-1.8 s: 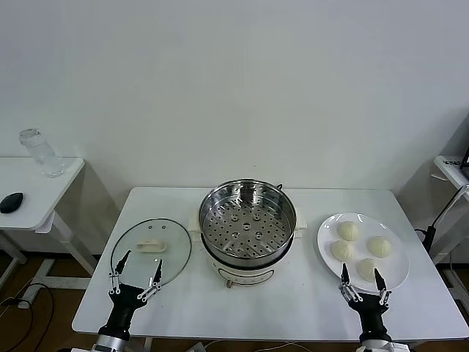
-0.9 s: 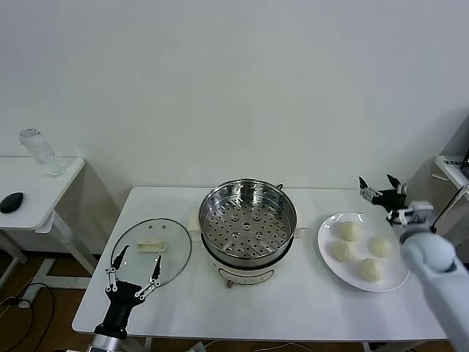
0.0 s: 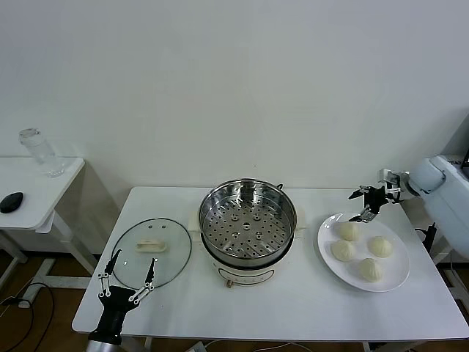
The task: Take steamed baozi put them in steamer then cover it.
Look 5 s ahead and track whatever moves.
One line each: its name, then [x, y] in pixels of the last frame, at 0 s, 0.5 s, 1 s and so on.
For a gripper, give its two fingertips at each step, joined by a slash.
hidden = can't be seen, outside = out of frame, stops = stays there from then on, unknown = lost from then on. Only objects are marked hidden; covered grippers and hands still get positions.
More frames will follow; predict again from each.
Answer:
white baozi: [350, 230] [350, 230] [349, 230] [348, 229] [332, 203] [295, 177] [254, 187] [245, 198] [238, 208] stops
robot's right gripper: [354, 202]/[355, 225] [354, 212]/[360, 235] [353, 219]/[359, 241] [351, 222]/[355, 240] [338, 193]/[346, 211] [282, 160]/[298, 175] [247, 187]/[268, 196] [235, 204]/[256, 209] [233, 203]/[258, 210] [255, 181]/[280, 195] [319, 190]/[333, 215]

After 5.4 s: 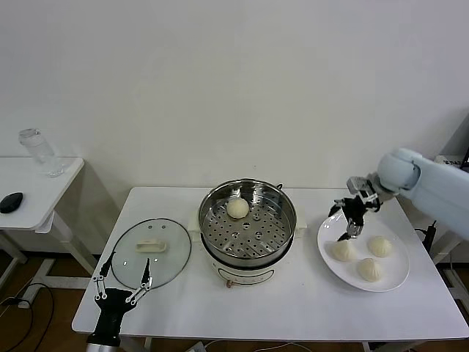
white baozi: [343, 250] [343, 249] [343, 248] [338, 237] [313, 189] [259, 199] [232, 219] [221, 231] stops
robot's left gripper: [113, 254]/[149, 261] [115, 257]/[150, 264] [115, 259]/[150, 266] [112, 256]/[149, 263] [114, 251]/[150, 258] [114, 246]/[150, 252] [112, 245]/[149, 251] [110, 246]/[147, 251] [109, 246]/[146, 252] [112, 247]/[149, 253] [112, 250]/[149, 256]
robot's right gripper: [336, 221]/[344, 246] [346, 236]/[350, 261] [346, 239]/[350, 261] [346, 227]/[349, 248] [307, 176]/[314, 197] [256, 193]/[266, 214] [231, 211]/[240, 233] [223, 219]/[232, 241] [224, 212]/[234, 238] [281, 178]/[293, 205] [350, 218]/[363, 245]

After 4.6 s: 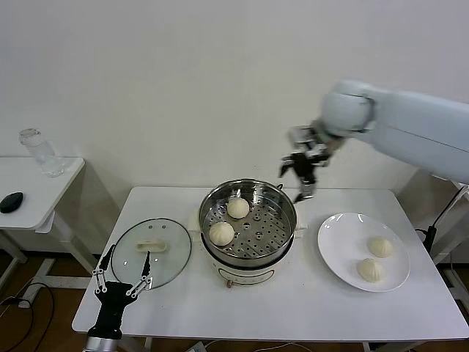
white baozi: [370, 270] [370, 270] [370, 270] [370, 270] [360, 251] [347, 228] [333, 205] [284, 209] [262, 222] [260, 240] [257, 245]
robot's left gripper: [112, 247]/[149, 254] [111, 250]/[148, 256] [110, 252]/[147, 258] [106, 252]/[144, 257] [103, 252]/[141, 256] [101, 248]/[139, 252] stops
robot's right gripper: [300, 179]/[312, 206] [357, 229]/[370, 256] [376, 250]/[387, 277] [376, 255]/[386, 282] [371, 259]/[379, 282] [370, 250]/[378, 271] [324, 189]/[337, 208] [266, 191]/[287, 202] [259, 230]/[282, 231] [254, 243]/[277, 241] [248, 242]/[277, 240]

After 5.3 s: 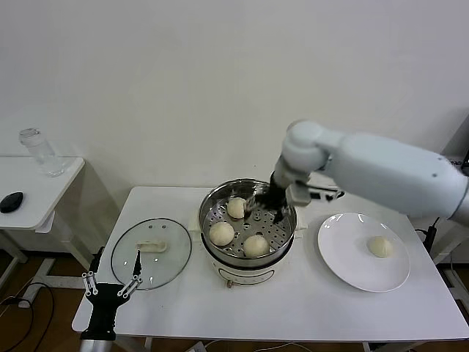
white baozi: [380, 246] [380, 246] [380, 246] [380, 246] [380, 245] [379, 240] [369, 227] [317, 183] [278, 199] [273, 214] [272, 217]
robot's right gripper: [251, 216]/[280, 221] [329, 169]/[345, 195] [383, 208]/[391, 234] [389, 227]/[395, 252] [386, 234]/[391, 258] [384, 238]/[388, 256] [374, 217]/[378, 235] [318, 174]/[325, 193] [279, 190]/[289, 208] [274, 204]/[284, 222] [271, 209]/[282, 228]

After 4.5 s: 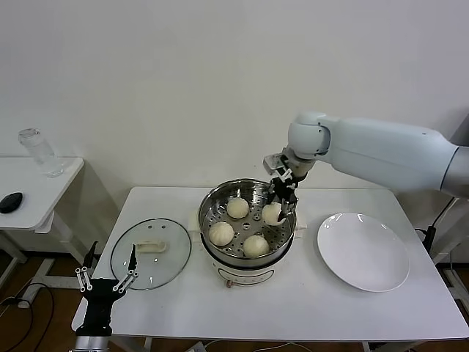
robot's left gripper: [95, 244]/[134, 247] [93, 243]/[133, 246] [94, 244]/[133, 247] [85, 233]/[125, 238] [85, 218]/[121, 227] [91, 225]/[113, 238] [114, 235]/[128, 251] [131, 235]/[143, 252] [144, 232]/[155, 249] [143, 227]/[153, 244] [144, 225]/[152, 238]
robot's right gripper: [274, 204]/[284, 222] [271, 209]/[282, 228] [266, 202]/[279, 226] [242, 150]/[241, 180] [311, 121]/[282, 136] [370, 183]/[338, 182] [391, 212]/[358, 207] [391, 226]/[359, 219] [391, 231]/[359, 224] stops

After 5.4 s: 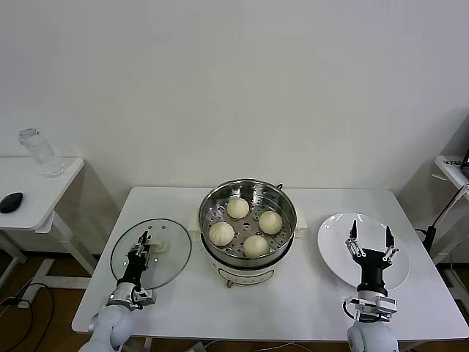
glass lid with white handle: [151, 254] [148, 251] [117, 205] [171, 178] [224, 191] [238, 210] [248, 215] stops
robot's left gripper: [147, 231]/[150, 237] [144, 229]/[145, 232] [108, 184]/[110, 186] [157, 154]/[160, 156] [214, 163]/[216, 166] [232, 182]/[233, 185] [245, 187]/[246, 190] [250, 189]/[250, 192] stops

